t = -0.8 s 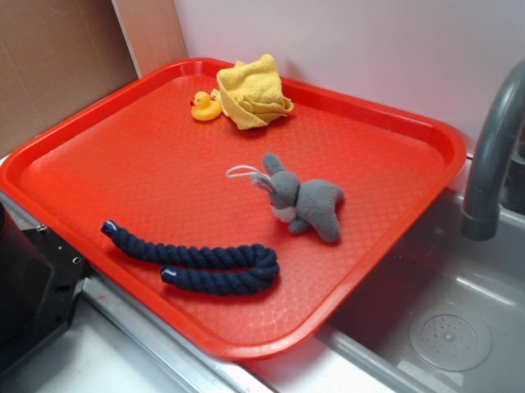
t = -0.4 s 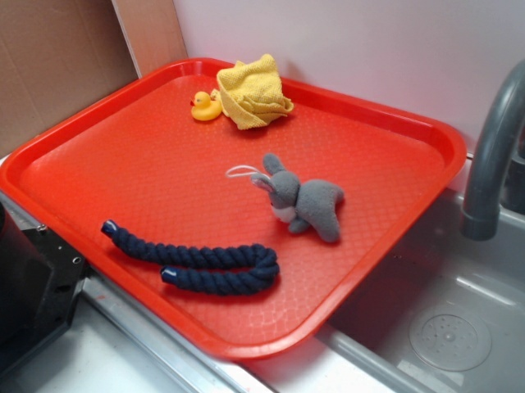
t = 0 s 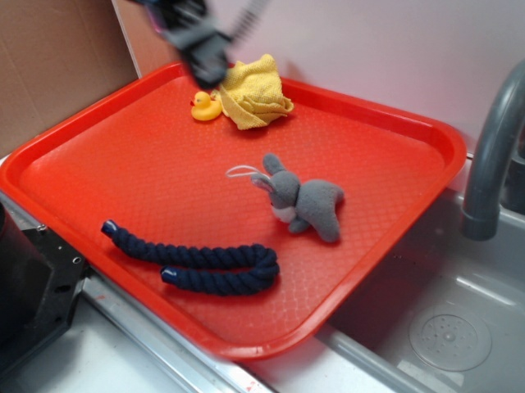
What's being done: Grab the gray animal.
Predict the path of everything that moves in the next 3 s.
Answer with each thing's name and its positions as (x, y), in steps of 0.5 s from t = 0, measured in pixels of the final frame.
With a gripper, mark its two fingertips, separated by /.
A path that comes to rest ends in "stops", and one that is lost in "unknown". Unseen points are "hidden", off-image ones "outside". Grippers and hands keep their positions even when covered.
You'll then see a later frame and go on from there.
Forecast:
gray plush rabbit: (302, 201) (302, 201) (309, 202) (327, 202) (257, 139) (166, 59) (111, 11)
robot's right gripper: (177, 38)/(205, 72) (238, 64)/(261, 105) (298, 137)/(304, 182) (345, 214)/(338, 260) (291, 176)/(294, 211) (160, 49)/(191, 69) (111, 33)/(149, 39)

